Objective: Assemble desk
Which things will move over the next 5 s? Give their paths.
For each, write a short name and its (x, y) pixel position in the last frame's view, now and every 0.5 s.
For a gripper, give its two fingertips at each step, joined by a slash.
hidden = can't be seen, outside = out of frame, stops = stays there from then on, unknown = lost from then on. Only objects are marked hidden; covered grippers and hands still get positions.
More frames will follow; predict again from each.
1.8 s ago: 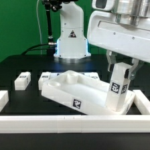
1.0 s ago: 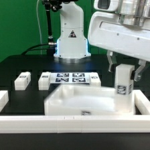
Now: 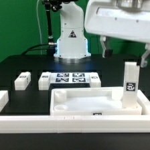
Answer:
gripper: (111, 60)/(140, 68) (111, 56)/(140, 63) (109, 45)/(138, 50) (108, 47)/(138, 51) (95, 56)/(120, 57) (87, 61)/(110, 62) (83, 66)/(105, 67) (83, 76)/(103, 78) (83, 79)/(104, 81) (88, 82)/(101, 84) (90, 82)/(99, 83)

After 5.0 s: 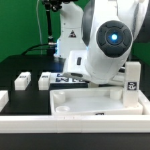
white desk leg: (94, 81) (88, 70) (70, 52) (69, 51) (57, 51) (53, 56) (51, 63) (56, 71) (60, 78) (63, 82) (65, 84)
gripper: (90, 82)/(99, 83) (85, 66)/(95, 67) (63, 53)/(74, 54) (65, 50)/(76, 49) (50, 41)/(62, 40) (47, 42)/(60, 41) (42, 43)/(56, 43) (46, 49)/(60, 50) (56, 62)/(70, 63) (58, 63)/(71, 64) (61, 64)/(74, 65)

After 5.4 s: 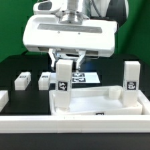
white desk top: (94, 104) (94, 104) (94, 104) (94, 104) (94, 104) (94, 104) (91, 102) stops
white desk leg: (131, 84) (131, 84) (131, 84) (131, 84) (131, 84) (131, 84) (129, 79) stops
white desk leg: (64, 86) (64, 86) (64, 86) (64, 86) (64, 86) (64, 86) (68, 86) (66, 86) stops
gripper: (59, 68)/(72, 70) (55, 70)/(77, 72) (51, 70)/(81, 72) (51, 66)/(80, 66) (55, 74)/(85, 73) (57, 74)/(87, 74) (64, 74)/(77, 75) (65, 75)/(72, 77) (69, 75)/(69, 78) (74, 75)/(75, 79) (77, 77)/(84, 82)

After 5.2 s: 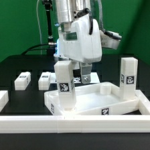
white desk top: (91, 102) (91, 102) (91, 102) (91, 102) (90, 101) (97, 105) (100, 105) stops
white desk leg: (129, 79) (129, 79) (129, 79) (128, 79) (128, 78) (135, 87) stops
white desk leg: (66, 86) (66, 86) (66, 86) (66, 86) (66, 86) (59, 81) (61, 84) stops
gripper: (77, 77)/(84, 82) (77, 77)/(85, 81) (60, 65)/(81, 65) (50, 74)/(78, 73) (55, 75)/(72, 75) (54, 69)/(57, 72) (60, 70)/(57, 74) (68, 71)/(78, 76) (55, 72)/(76, 75) (43, 74)/(71, 72) (49, 74)/(66, 74)

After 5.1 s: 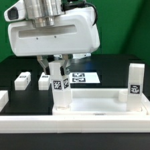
white desk leg: (60, 85) (63, 86) (64, 87) stops
gripper: (51, 74)/(64, 74) (63, 73)/(66, 75) (63, 74)/(61, 77) (63, 75)/(77, 77) (55, 76)/(81, 75) (60, 76)/(71, 76) (66, 75)/(66, 78) (64, 75)/(69, 77) (56, 75)/(77, 76) (46, 75)/(76, 73) (55, 74)/(67, 74)

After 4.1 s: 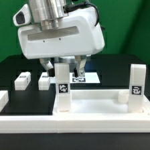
gripper: (53, 75)/(77, 75) (48, 75)/(74, 73) (56, 74)/(67, 74) (59, 73)/(61, 76) (55, 72)/(72, 74) (51, 75)/(78, 74) (56, 76)/(73, 76) (60, 74)/(68, 76) (65, 75)/(66, 78) (61, 75)/(81, 77) (52, 77)/(82, 75)

